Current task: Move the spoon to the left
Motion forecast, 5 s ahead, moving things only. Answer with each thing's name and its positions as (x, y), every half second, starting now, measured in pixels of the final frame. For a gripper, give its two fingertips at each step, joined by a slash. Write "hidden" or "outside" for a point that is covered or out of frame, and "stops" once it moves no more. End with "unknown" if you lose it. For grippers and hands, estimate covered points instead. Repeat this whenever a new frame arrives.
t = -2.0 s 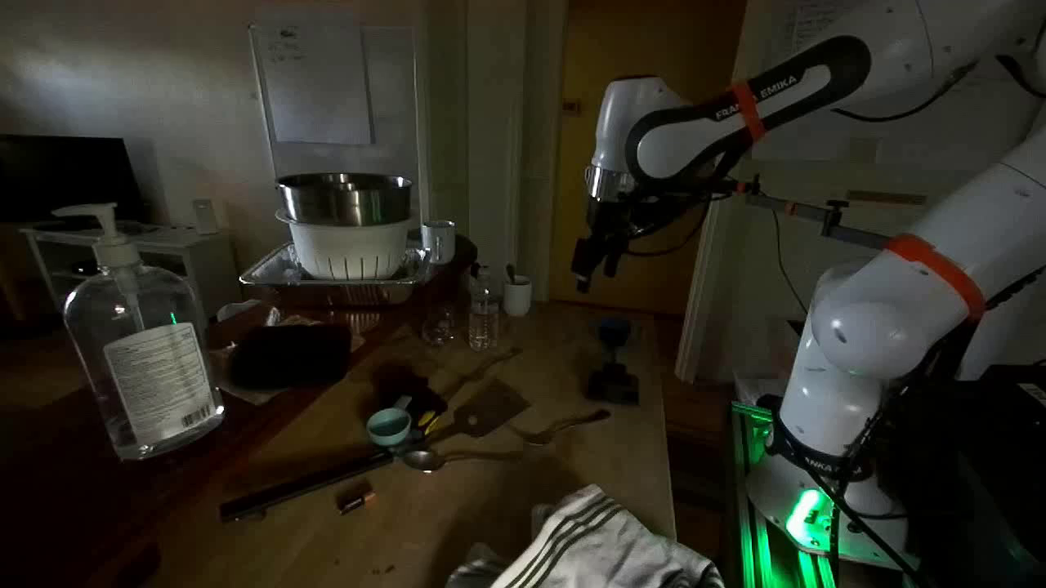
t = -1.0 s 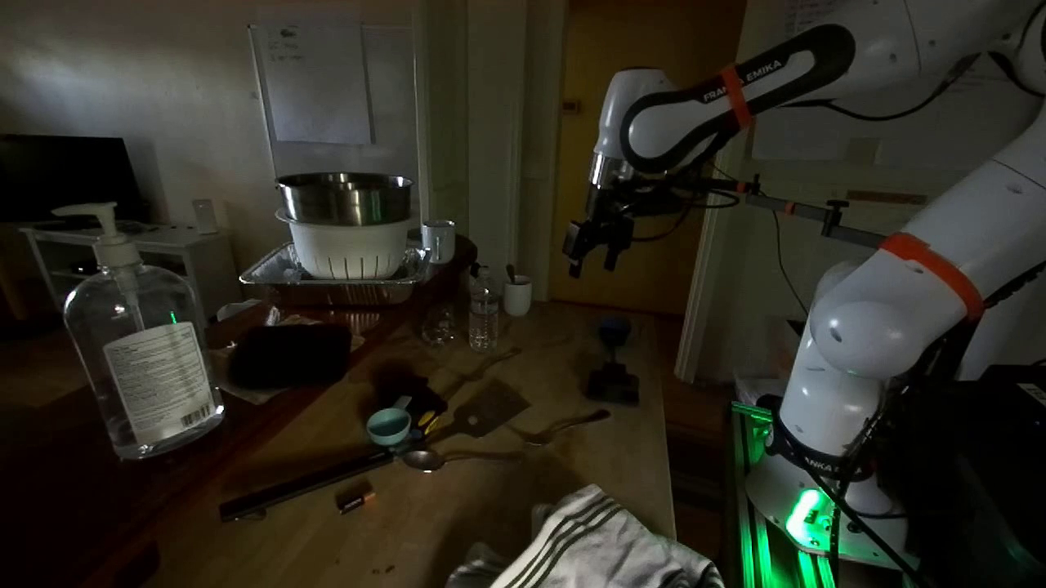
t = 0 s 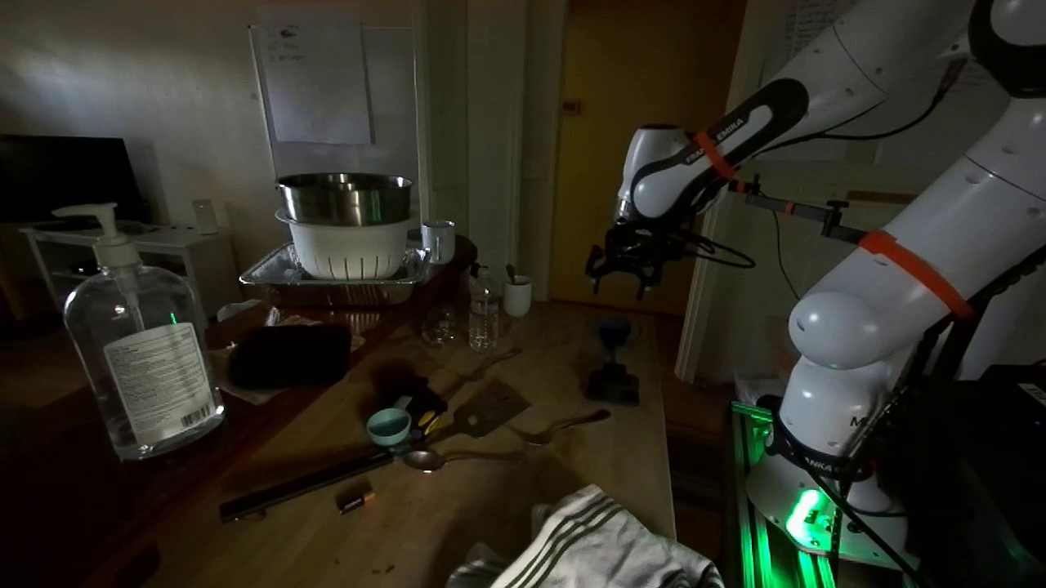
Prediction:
blue ladle with black block handle: (613, 364) (613, 364) (613, 364) (613, 364) (612, 364) (605, 360) (590, 341) (575, 321) (576, 307) (595, 300) (606, 293)
small dark ring: hidden hidden hidden hidden hidden hidden hidden hidden hidden (570, 422) (575, 383)
gripper: (637, 298)/(597, 292) (639, 303)/(599, 298) (652, 343)/(612, 343) (641, 366)/(601, 364) (623, 374)/(596, 372) (611, 371)/(601, 370) (595, 357)/(585, 356) (575, 335)/(566, 332) (576, 322)/(570, 317) (606, 316)/(603, 308) (634, 297)/(632, 286)

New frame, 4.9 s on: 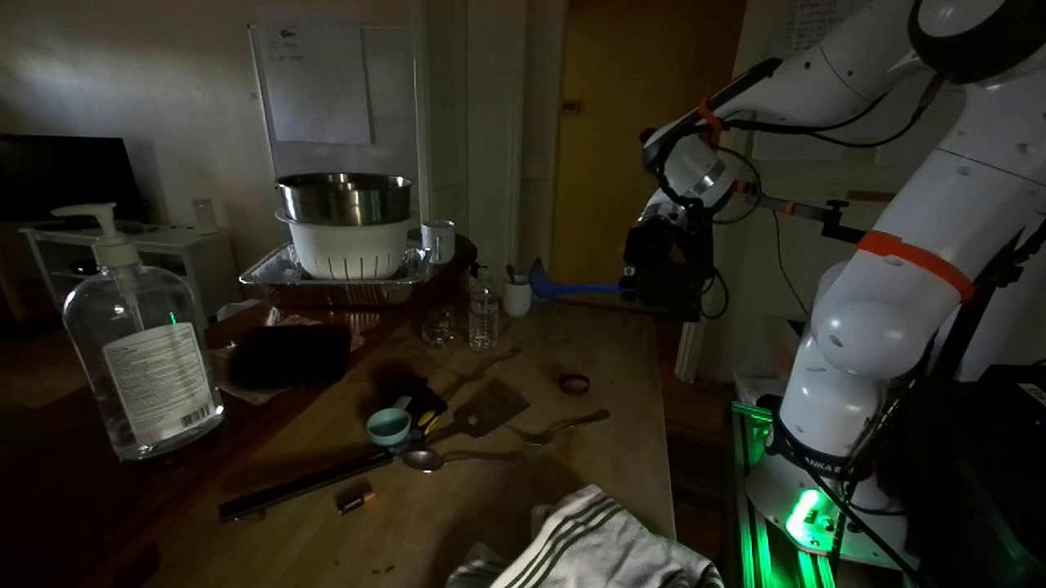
blue ladle with black block handle: (608, 289) (599, 304) (586, 351) (573, 400) (566, 430) (564, 443) (482, 466) (414, 527) (394, 543) (368, 560) (369, 568)
gripper: (629, 301)/(627, 291) (617, 318)/(613, 309) (594, 362)/(589, 358) (584, 406)/(579, 410) (595, 452)/(595, 462) (595, 450)/(596, 460) (519, 452)/(524, 463) (452, 504)/(460, 516) (414, 520)/(427, 530) (371, 533)/(386, 541) (370, 554)/(384, 563)

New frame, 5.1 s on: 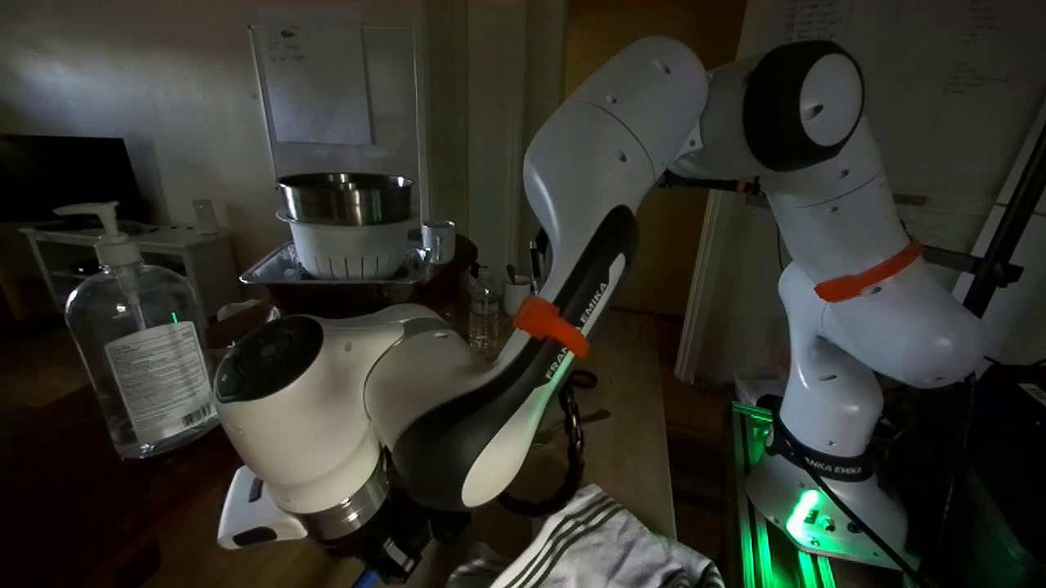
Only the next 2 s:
gripper: (375, 559)/(388, 569) outside (350, 586)/outside (364, 493)/(428, 518) (486, 304)/(548, 332)

